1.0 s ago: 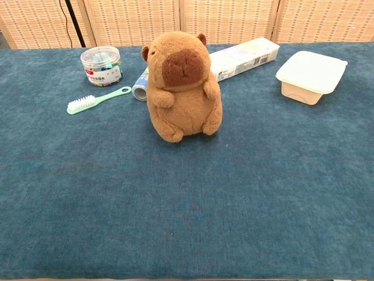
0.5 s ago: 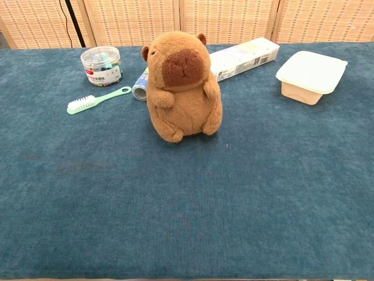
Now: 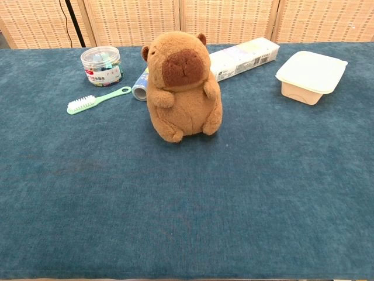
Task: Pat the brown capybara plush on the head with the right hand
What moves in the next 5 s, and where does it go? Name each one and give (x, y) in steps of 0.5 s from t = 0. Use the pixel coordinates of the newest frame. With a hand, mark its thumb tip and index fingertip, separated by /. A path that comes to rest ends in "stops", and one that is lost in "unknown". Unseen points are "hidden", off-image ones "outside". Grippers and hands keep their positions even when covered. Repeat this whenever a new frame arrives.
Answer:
five-fingered robot hand: outside outside (277, 6)/(301, 0) (150, 17)/(177, 1) (122, 30)/(149, 4) (113, 35)/(143, 8) (112, 52)/(143, 25) (133, 67)/(159, 37) (124, 60)/(152, 29) outside (323, 12)/(351, 0)

